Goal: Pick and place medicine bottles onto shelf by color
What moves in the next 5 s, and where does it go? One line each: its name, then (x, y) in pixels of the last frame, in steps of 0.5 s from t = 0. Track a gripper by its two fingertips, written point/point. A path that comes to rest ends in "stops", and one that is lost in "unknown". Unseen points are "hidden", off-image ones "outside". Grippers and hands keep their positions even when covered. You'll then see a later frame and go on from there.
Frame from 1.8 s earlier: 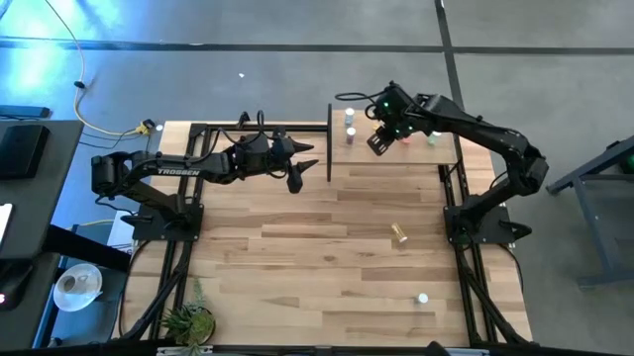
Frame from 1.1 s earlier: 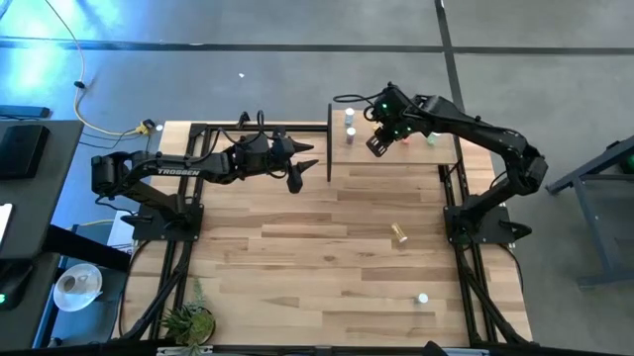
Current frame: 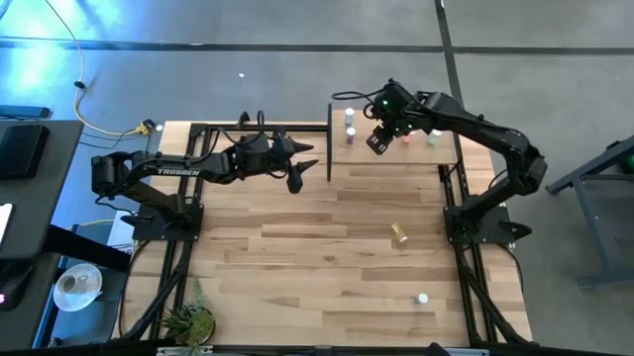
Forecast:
robot's left gripper: (314, 148)/(318, 160) (313, 150)/(317, 162) (314, 155)/(318, 168) (313, 162)/(316, 174) (317, 190)/(319, 203) (317, 206)/(318, 220) (316, 200)/(319, 213) stops
robot's right gripper: (376, 135)/(383, 128) (388, 153)/(394, 145) (402, 194)/(408, 187) (405, 226)/(408, 218) (413, 257)/(412, 248) (419, 274)/(416, 263) (428, 293)/(424, 282) (431, 300)/(427, 290) (427, 304)/(423, 294) (424, 306)/(420, 295) (421, 304)/(417, 294)

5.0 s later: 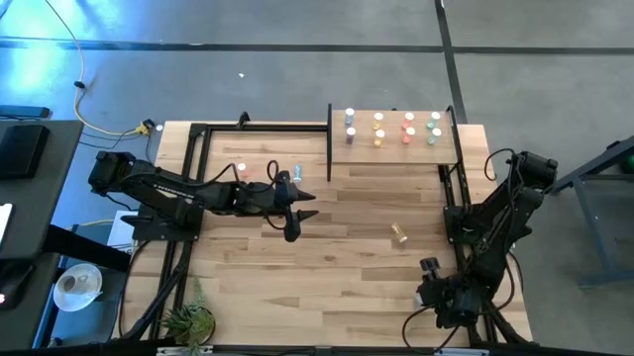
green medicine bottle with white cap: (420, 299) (418, 296) (412, 275) (409, 223) (418, 181) (429, 167) (440, 153) hidden hidden hidden hidden
robot's left gripper: (316, 199)/(319, 211) (316, 199)/(319, 211) (316, 199)/(319, 211) (316, 198)/(319, 212) (316, 192)/(319, 205) (315, 181)/(319, 193) (316, 179)/(320, 191) stops
robot's right gripper: (421, 304)/(417, 294) (420, 303)/(418, 296) (407, 283)/(407, 276) (407, 225)/(410, 218) (421, 168)/(426, 163) (447, 145)/(453, 141) (451, 144)/(457, 141) (431, 152)/(436, 149) (434, 147)/(439, 144) (439, 148)/(444, 145) (439, 153)/(444, 151)

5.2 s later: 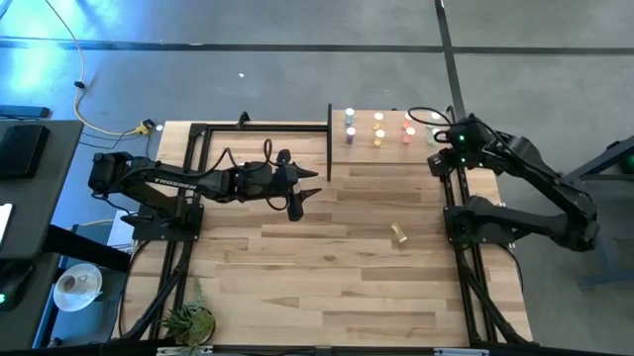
robot's left gripper: (318, 175)/(322, 188) (318, 175)/(322, 188) (318, 175)/(322, 188) (318, 175)/(322, 189) (318, 175)/(322, 189) (318, 175)/(322, 189) (312, 175)/(316, 188) (294, 175)/(300, 187) (268, 176)/(275, 186) (249, 186)/(257, 195) (238, 188)/(249, 193)
robot's right gripper: (438, 155)/(444, 153) (433, 150)/(438, 148) (432, 150)/(439, 147) (431, 151)/(439, 148) (432, 148)/(440, 145) (433, 144)/(440, 140) (433, 148)/(440, 143) (425, 172)/(430, 167) (402, 188)/(404, 182) (394, 201)/(395, 194) (394, 195)/(395, 189)

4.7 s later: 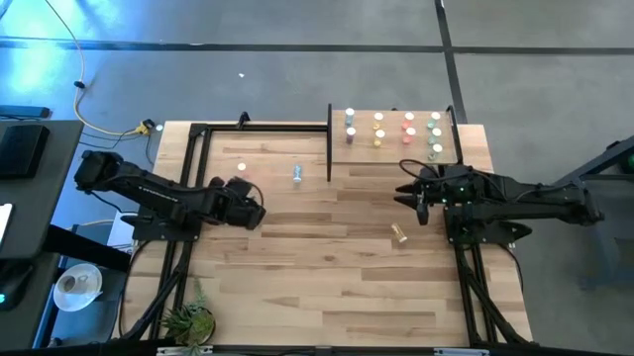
red medicine bottle with white cap: (243, 171) (243, 171) (243, 171) (243, 171) hidden hidden hidden hidden (276, 186) (291, 195) (297, 199)
robot's left gripper: (243, 189)/(253, 196) (240, 187)/(251, 190) (241, 180)/(253, 182) (236, 177)/(250, 178) (238, 173)/(251, 175) (239, 172)/(250, 174) (241, 172)/(247, 173) (247, 176)/(252, 177) (281, 189)/(284, 193) (297, 198)/(299, 203) (305, 199)/(306, 205)
robot's right gripper: (394, 197)/(395, 191) (393, 195)/(395, 188) (393, 194)/(394, 187) (393, 194)/(394, 187) (393, 194)/(394, 187) (393, 194)/(394, 187) (393, 193)/(394, 187) (393, 194)/(394, 187) (391, 200)/(392, 192) (378, 205)/(377, 198) (370, 218)/(368, 209)

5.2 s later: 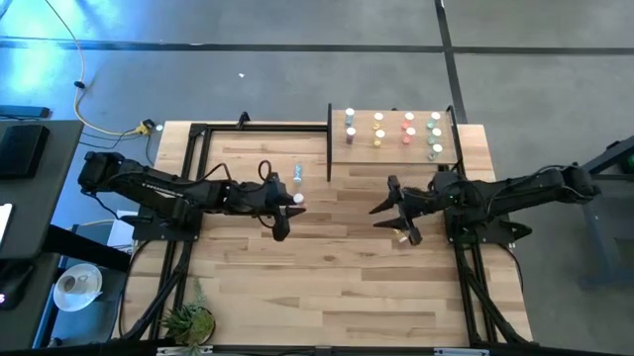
red medicine bottle with white cap: (298, 202) (304, 209) (317, 214) hidden hidden hidden hidden hidden hidden (364, 168) (392, 149)
robot's left gripper: (304, 203)/(306, 209) (307, 210)/(309, 216) (318, 215)/(319, 221) (321, 217)/(322, 223) (324, 214)/(325, 220) (327, 209)/(328, 216) (327, 207)/(328, 213) (327, 208)/(328, 215) (326, 202)/(328, 214) (325, 199)/(327, 213) (321, 185)/(324, 199)
robot's right gripper: (372, 224)/(369, 214) (369, 217)/(364, 204) (342, 219)/(338, 207) (326, 223)/(322, 211) (322, 220)/(320, 208) (323, 218)/(320, 205) (323, 216)/(321, 206) (323, 214)/(322, 208) (327, 207)/(327, 199) (355, 174)/(355, 166) (390, 146)/(392, 139)

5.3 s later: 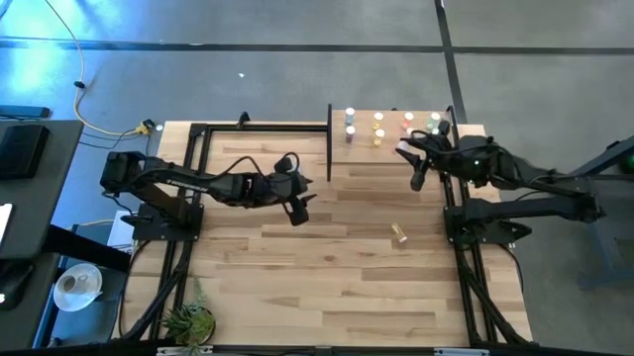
robot's left gripper: (313, 183)/(317, 195) (313, 184)/(317, 195) (313, 184)/(317, 195) (313, 184)/(317, 195) (313, 184)/(317, 195) (313, 184)/(317, 195) (313, 184)/(317, 195) (313, 184)/(317, 195) (305, 181)/(311, 191) (297, 166)/(302, 176) (294, 158)/(293, 170)
robot's right gripper: (396, 148)/(399, 141) (399, 153)/(403, 148) (410, 148)/(415, 145) (406, 148)/(411, 145) (406, 149)/(412, 145) (406, 149)/(412, 145) (406, 148)/(413, 144) (409, 145)/(415, 140) (404, 154)/(409, 149) (398, 164)/(401, 157) (398, 165)/(401, 158)

